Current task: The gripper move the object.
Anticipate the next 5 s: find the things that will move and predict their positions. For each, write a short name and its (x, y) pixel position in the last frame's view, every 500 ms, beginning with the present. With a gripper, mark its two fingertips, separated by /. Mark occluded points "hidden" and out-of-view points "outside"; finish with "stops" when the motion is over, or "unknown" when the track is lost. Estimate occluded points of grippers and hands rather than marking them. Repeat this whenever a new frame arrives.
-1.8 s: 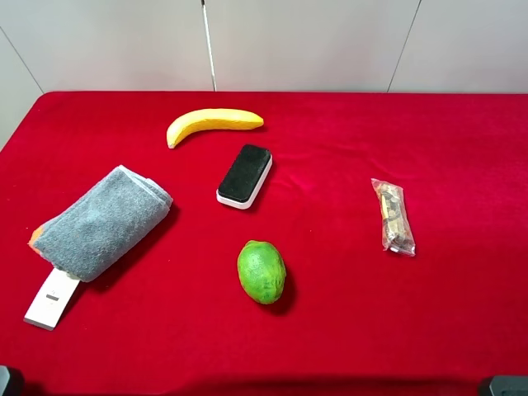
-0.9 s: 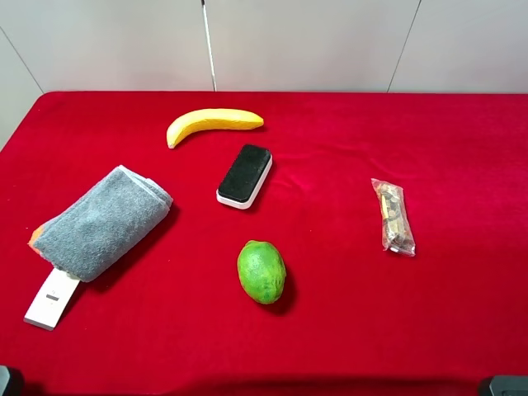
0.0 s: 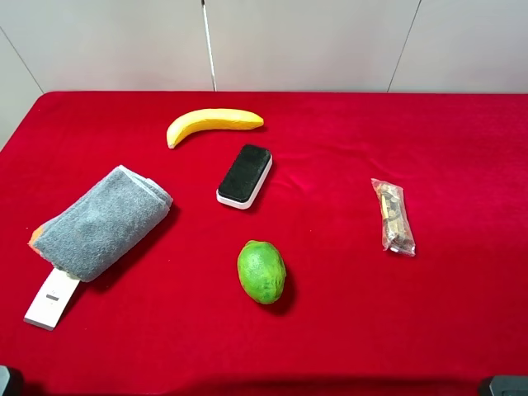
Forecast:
folded grey towel with tag: (99, 231) (99, 231) (99, 231) (99, 231) (99, 231) (99, 231) (99, 231) (99, 233) (104, 232) (113, 225) (112, 223)
black robot gripper: outside outside outside outside (50, 187)/(48, 179) (71, 194)/(69, 186) (95, 208)/(87, 197) (115, 220)/(96, 201) (128, 227)/(99, 199) (136, 222)/(110, 199) (132, 220)/(118, 205)

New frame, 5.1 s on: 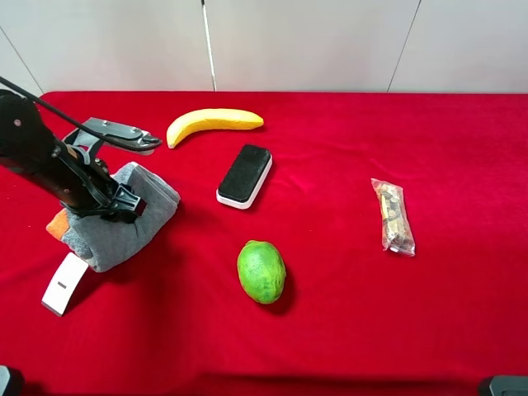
folded grey towel with tag: (112, 223) (111, 222) (114, 217) (127, 195) (141, 173) (179, 153) (248, 134) (318, 115) (347, 118) (353, 120) (357, 122)
black robot gripper: (131, 219)/(120, 207) (129, 219)/(120, 208) (132, 214)/(123, 202) (146, 193)/(136, 182) (160, 173)/(149, 162) (196, 154)/(186, 143) (262, 136)/(251, 125) (328, 118)/(317, 108) (354, 122)/(344, 112) (360, 125)/(351, 116) (362, 127)/(353, 118)

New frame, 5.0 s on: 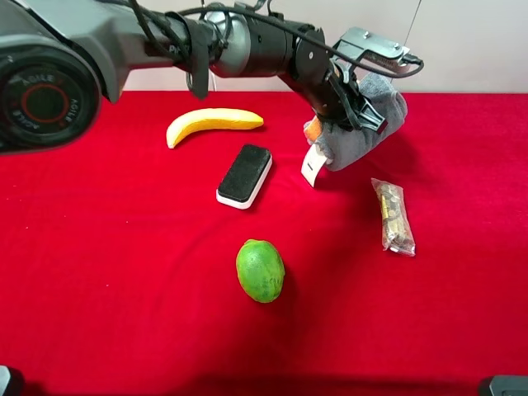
folded grey towel with tag: (357, 122) (358, 122) (358, 121) (356, 124) (353, 131) (350, 135) (349, 139) stops
black robot gripper: (362, 127)/(353, 118) (362, 127)/(353, 118) (363, 127)/(354, 118) (364, 128)/(352, 117) (368, 132)/(349, 114) (369, 132)/(345, 111) (368, 130)/(342, 109) (368, 127)/(339, 105) (365, 119)/(330, 97) (349, 113)/(306, 88) (315, 108)/(268, 79)

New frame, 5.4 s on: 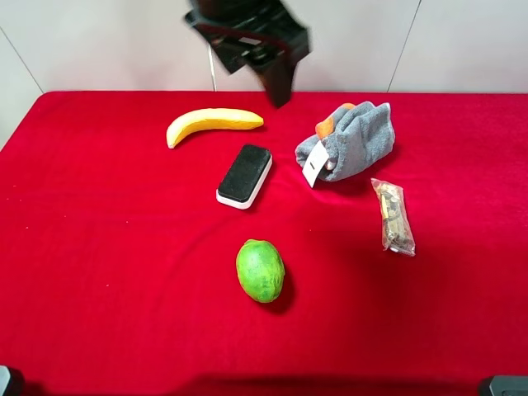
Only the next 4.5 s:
black robot gripper: (281, 105)/(233, 72) (176, 172)/(137, 137) (70, 240)/(40, 203) outside outside outside outside outside outside outside

